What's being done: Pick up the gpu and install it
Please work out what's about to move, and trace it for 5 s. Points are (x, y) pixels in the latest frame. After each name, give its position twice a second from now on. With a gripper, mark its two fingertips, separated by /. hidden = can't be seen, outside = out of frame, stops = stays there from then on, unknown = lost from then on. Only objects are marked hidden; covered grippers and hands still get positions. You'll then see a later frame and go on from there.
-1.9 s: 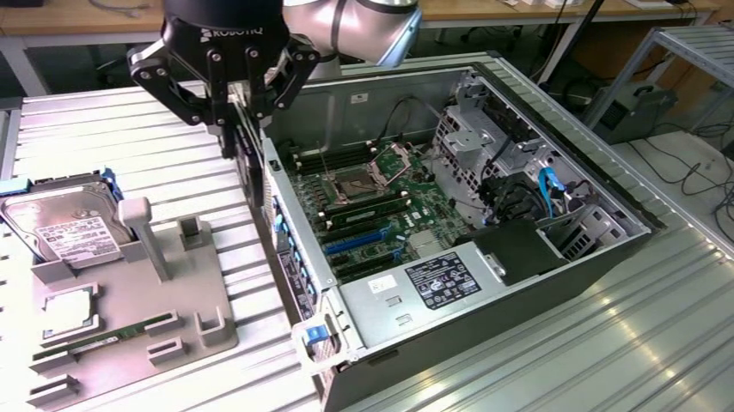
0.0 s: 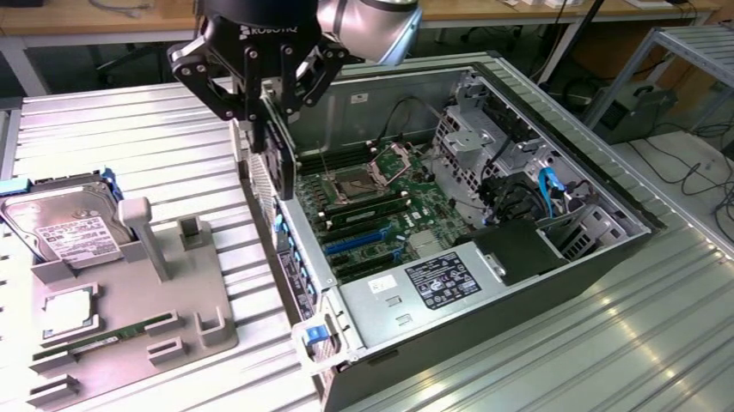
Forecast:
black graphics card with fan: (275, 147) (283, 145) (291, 143) (300, 141) (309, 140) (316, 139) (323, 137) (330, 136) (335, 136) (341, 135) (347, 134)
gripper: (279, 143)/(260, 147) (286, 142)/(267, 145) (293, 140)/(274, 144) (300, 139)/(282, 143) (309, 138)/(291, 141) (316, 137)/(298, 140) (322, 136)/(304, 139) (328, 135)/(311, 138) (334, 134)/(317, 137) (339, 133)/(322, 136) (343, 132)/(326, 135)

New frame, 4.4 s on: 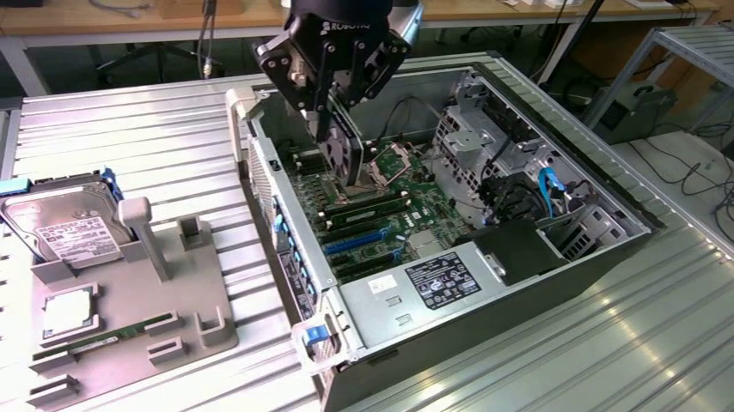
black graphics card with fan: (339, 135) (346, 134) (350, 133) (353, 133) (358, 132) (361, 131) (365, 130) (368, 130) (373, 130) (377, 129) (381, 128)
gripper: (338, 133)/(321, 136) (342, 132)/(326, 136) (346, 132)/(330, 135) (350, 131)/(333, 134) (354, 130)/(338, 134) (357, 130)/(341, 133) (361, 129)/(345, 132) (365, 129)/(349, 132) (369, 128)/(353, 131) (373, 127)/(358, 130) (377, 127)/(361, 130)

